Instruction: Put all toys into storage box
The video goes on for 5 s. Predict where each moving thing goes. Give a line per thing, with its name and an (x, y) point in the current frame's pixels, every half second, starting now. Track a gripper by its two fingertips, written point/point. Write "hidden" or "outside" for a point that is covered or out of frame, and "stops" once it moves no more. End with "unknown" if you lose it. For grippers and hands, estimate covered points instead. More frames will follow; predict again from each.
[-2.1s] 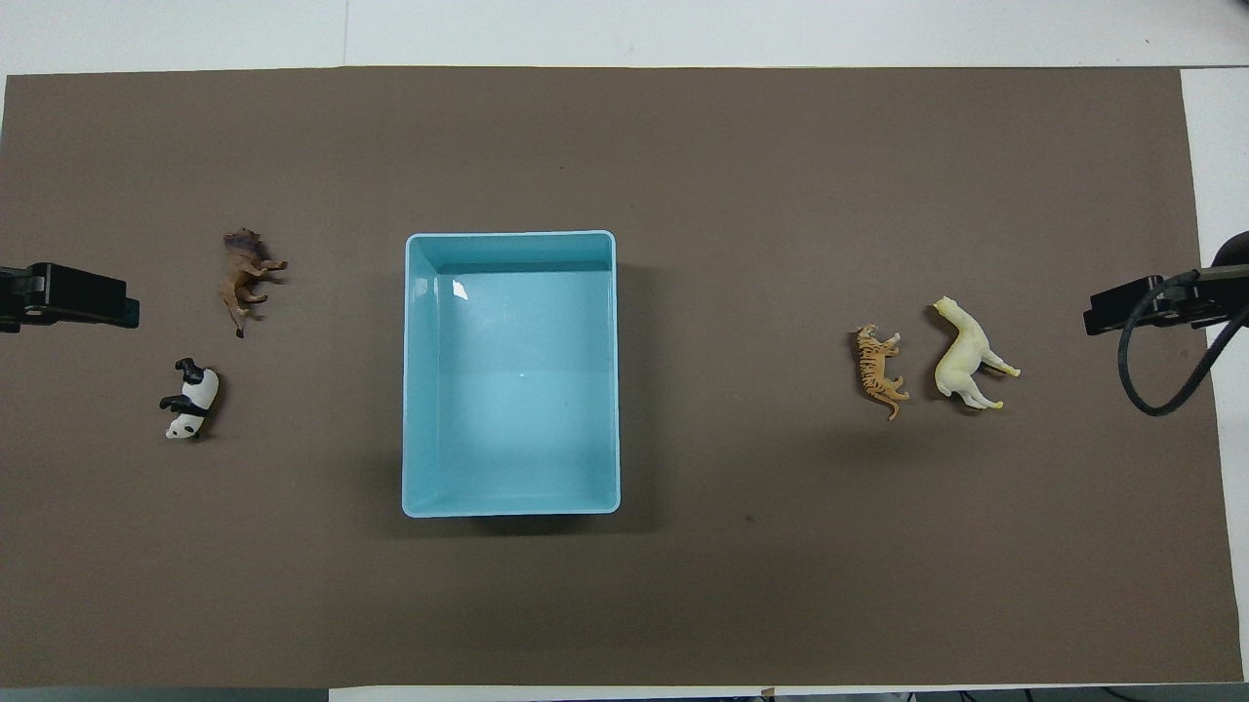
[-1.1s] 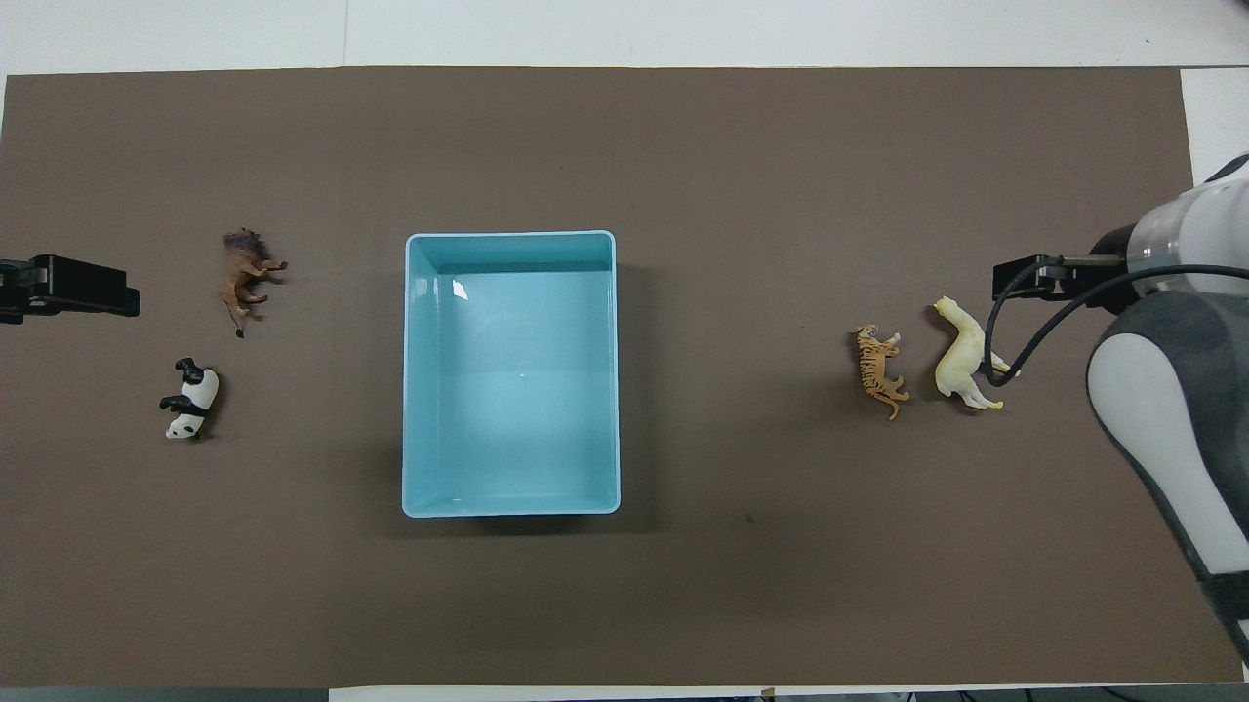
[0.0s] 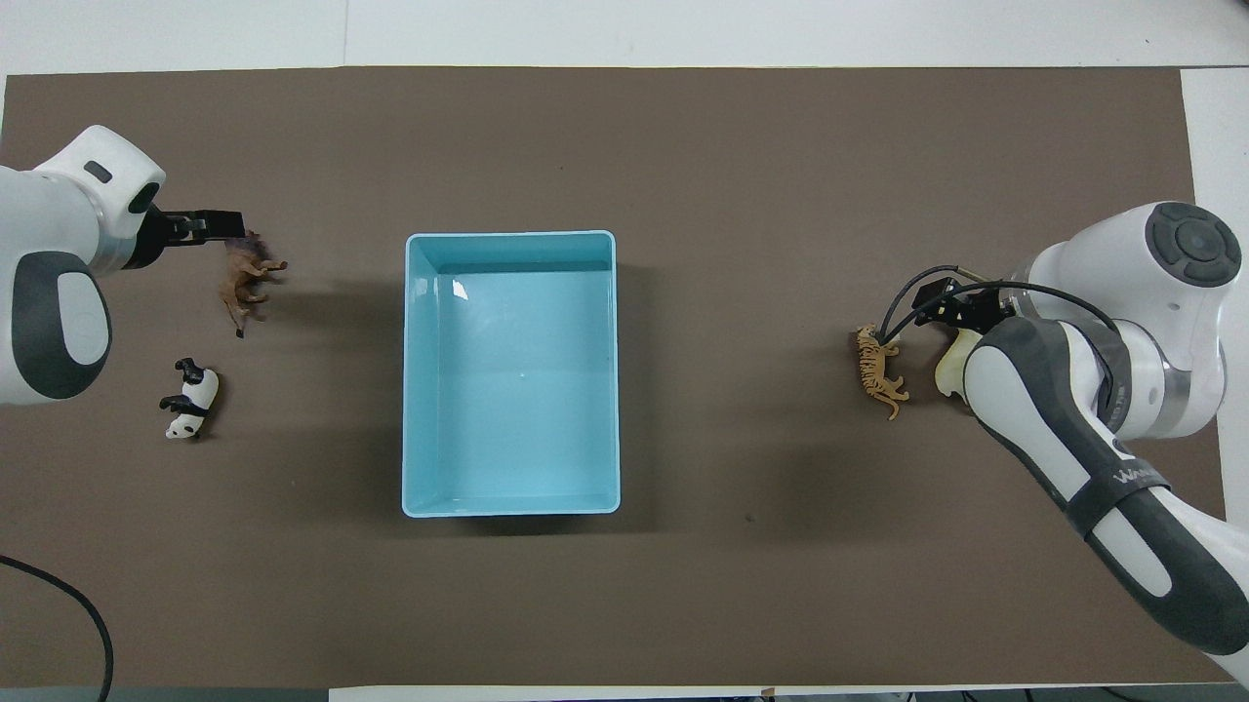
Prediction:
brown toy lion: (246, 275) (246, 275) (246, 275) (247, 275) (264, 269) (345, 272) (487, 313) (523, 324) stops
cream toy llama: (966, 359) (966, 359) (966, 359) (965, 359) (953, 347) (904, 324) (828, 323) (759, 326) (576, 340) (552, 359) (522, 364)
robot's left gripper: (231, 226)/(155, 234) (253, 229)/(181, 228) (262, 241)/(193, 244) (261, 253)/(219, 255) (279, 236)/(247, 242) (364, 230)/(329, 247) (476, 260)/(421, 292) (351, 248)/(273, 282) (203, 278)/(123, 279) (192, 323)/(118, 310) (214, 358)/(145, 345)
robot's right gripper: (985, 352)/(921, 319) (981, 372)/(917, 340) (994, 376)/(929, 345) (989, 375)/(933, 348) (970, 359)/(940, 346) (912, 322)/(881, 307) (845, 329)/(815, 311) (743, 344)/(715, 324) (588, 357)/(557, 337) (588, 377)/(524, 339) (783, 299)/(704, 282)

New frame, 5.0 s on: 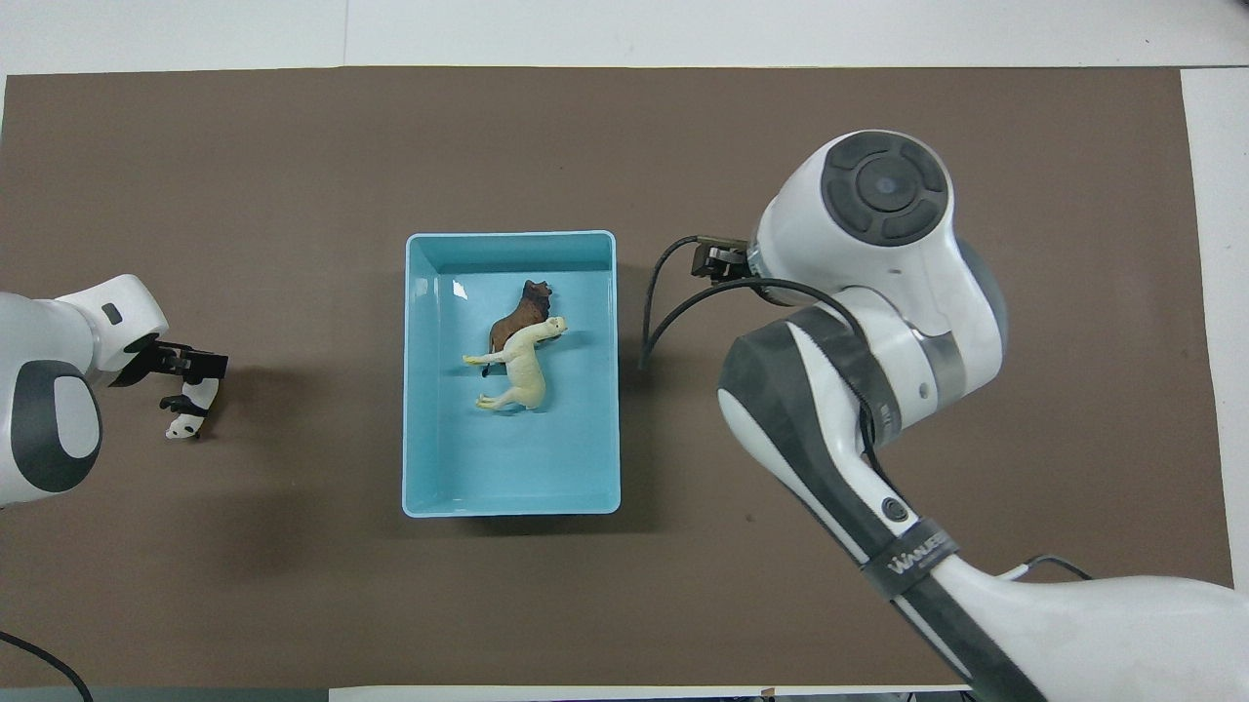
toy panda: (191, 400) (191, 399) (193, 391) (279, 357) (445, 352) (457, 341) (458, 313) stops
orange toy tiger: hidden hidden (878, 369) (879, 369) (880, 369) (885, 336) (754, 304) (563, 331) (568, 366) (582, 378) (582, 378)
robot's left gripper: (216, 360)/(147, 347) (214, 372)/(158, 363) (208, 365)/(172, 361) (275, 292)/(233, 299) (463, 300)/(424, 315) (475, 291)/(399, 323) (285, 303)/(193, 341) (108, 334)/outside (116, 328)/(10, 339) (118, 328)/(7, 336) (126, 328)/(15, 335)
robot's right gripper: (798, 294)/(719, 277) (868, 341)/(796, 330) (919, 356)/(848, 348) (906, 369)/(845, 364) (884, 368)/(863, 366) (890, 339)/(868, 337) (782, 290)/(758, 280) (551, 350)/(528, 336) (572, 359)/(502, 317) (678, 312)/(600, 284) (710, 352)/(631, 339)

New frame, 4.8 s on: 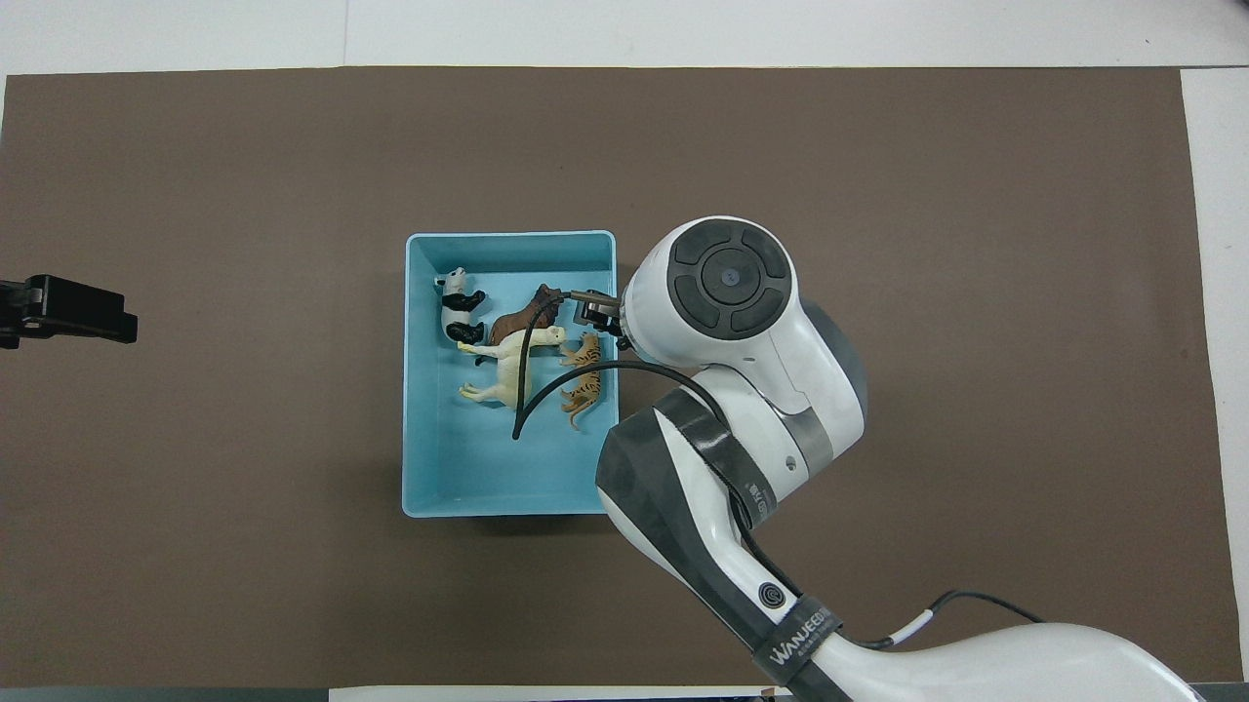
robot's right gripper: (684, 343)/(606, 322) (822, 295)/(738, 292) (1039, 265)/(941, 272) (1134, 327)/(1027, 322) (1129, 323)/(1027, 320) (1156, 308)/(1052, 307) (1176, 303)/(1074, 298) (1179, 302)/(1076, 297) (1178, 298)/(1076, 293) (1203, 301)/(1101, 294) (1205, 303)/(1102, 304)

